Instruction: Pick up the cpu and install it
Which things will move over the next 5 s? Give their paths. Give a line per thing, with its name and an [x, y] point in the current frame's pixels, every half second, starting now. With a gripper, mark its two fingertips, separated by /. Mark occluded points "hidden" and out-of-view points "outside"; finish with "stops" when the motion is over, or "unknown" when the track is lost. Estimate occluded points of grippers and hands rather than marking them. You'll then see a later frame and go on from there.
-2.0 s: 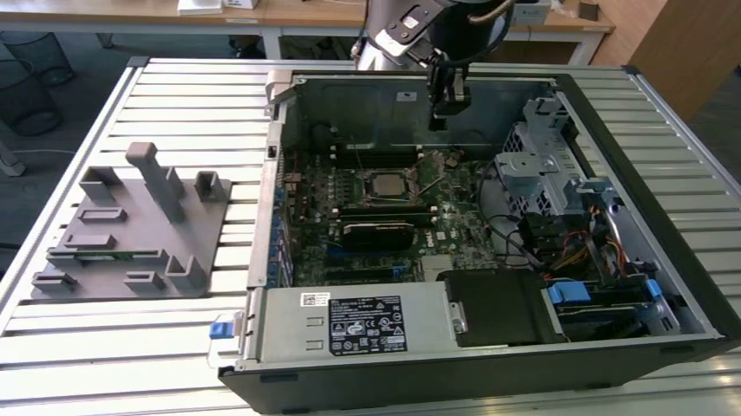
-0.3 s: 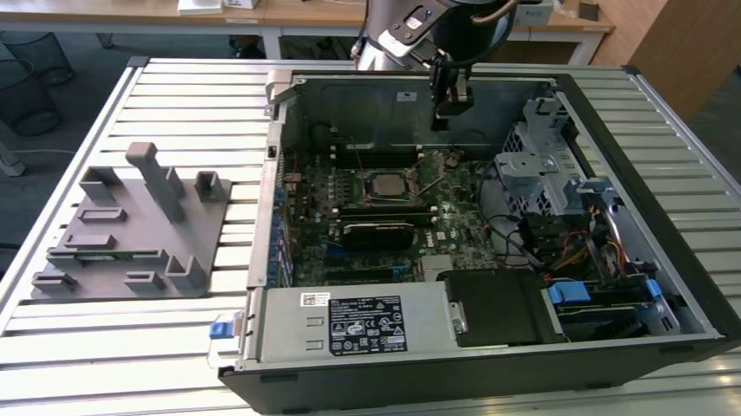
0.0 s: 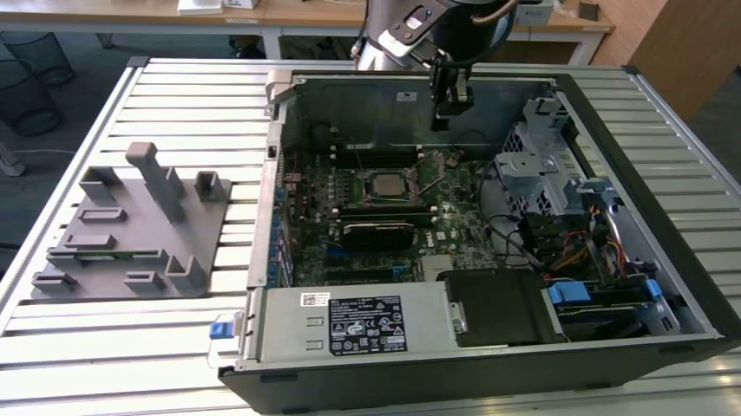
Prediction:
gripper: [435, 135]/[435, 135] [437, 136]/[437, 136] [441, 137]/[441, 137] [442, 138]/[442, 137] [444, 139]/[444, 139] [445, 141]/[445, 140] [446, 143]/[446, 142] [449, 144]/[449, 144] [452, 145]/[452, 144] [454, 147]/[454, 147] [453, 150]/[453, 150]

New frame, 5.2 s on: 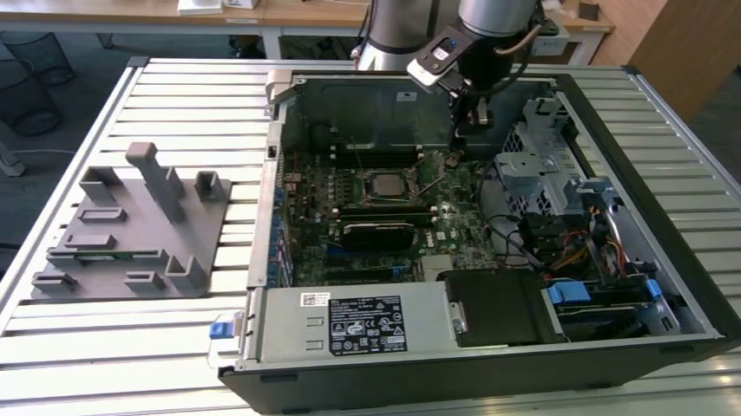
gripper: [453, 152]/[453, 151] [453, 153]/[453, 153] [453, 154]/[453, 154] [454, 156]/[454, 155] [454, 158]/[454, 158] [453, 162]/[453, 161] [453, 165]/[453, 164] [452, 167]/[452, 167] [451, 169]/[451, 169] [443, 169]/[443, 169] [438, 169]/[438, 169]

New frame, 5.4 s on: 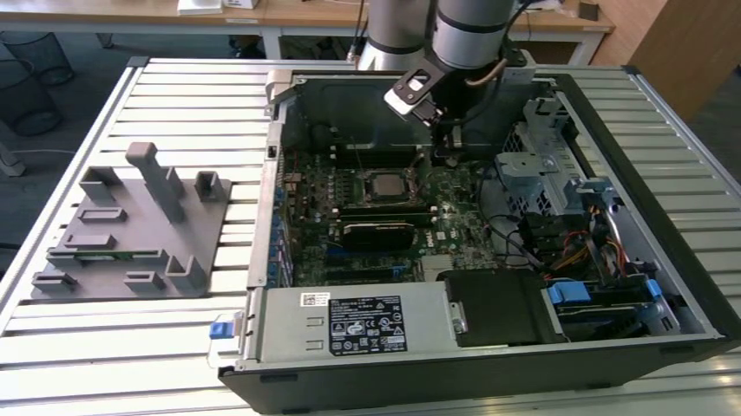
metal CPU socket lever: [425, 180] [421, 179] [418, 178] [416, 177] [414, 177] [413, 177] [411, 177] [410, 177] stops
gripper: [434, 169]/[434, 169] [428, 170]/[428, 169] [423, 170]/[423, 169] [420, 170]/[420, 169] [420, 170]/[420, 169] [418, 170]/[418, 170] [413, 171]/[413, 171] [411, 172]/[411, 171] [407, 172]/[407, 171] stops

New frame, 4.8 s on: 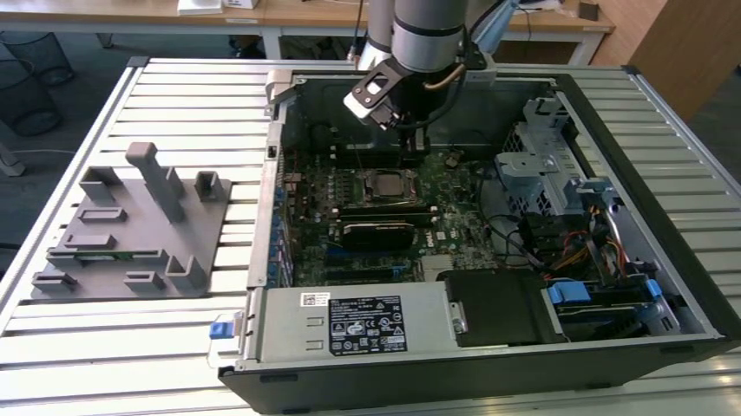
metal CPU socket lever: [405, 178] [403, 178] [402, 179] [400, 181] [397, 183] [394, 186] [392, 188] [392, 189] stops
gripper: [404, 172]/[404, 172] [402, 173]/[402, 173] [399, 174]/[399, 174] [396, 177]/[396, 177] [387, 180]/[387, 180] [379, 182]/[379, 182] [375, 184]/[375, 184] [374, 186]/[374, 186] stops

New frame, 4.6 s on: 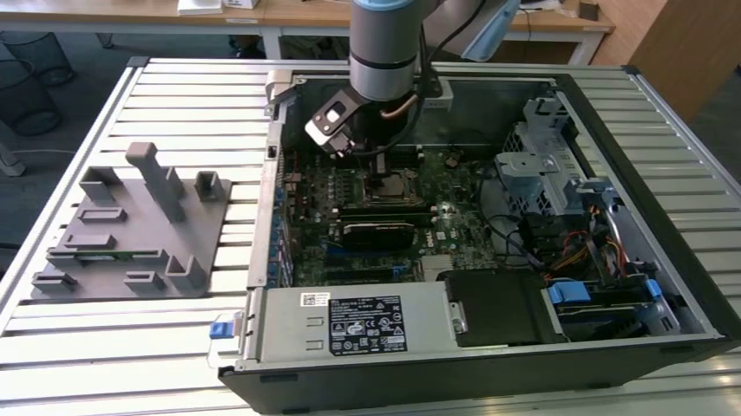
gripper: [373, 190]/[373, 190] [373, 192]/[373, 192] [373, 193]/[373, 193] [373, 192]/[373, 191] [373, 189]/[373, 188] [373, 185]/[373, 184] [373, 181]/[373, 181] [374, 181]/[374, 181] [381, 181]/[381, 180] [388, 181]/[388, 180] [393, 180]/[393, 180]

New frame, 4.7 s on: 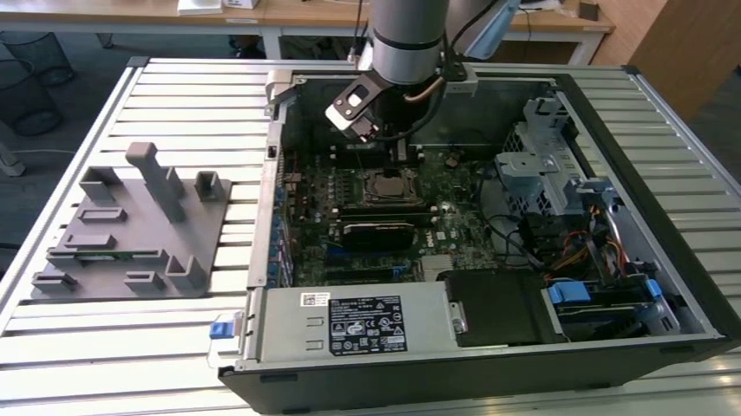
gripper: [391, 180]/[390, 180] [394, 180]/[394, 180] [394, 176]/[394, 176] [395, 169]/[395, 169] stops

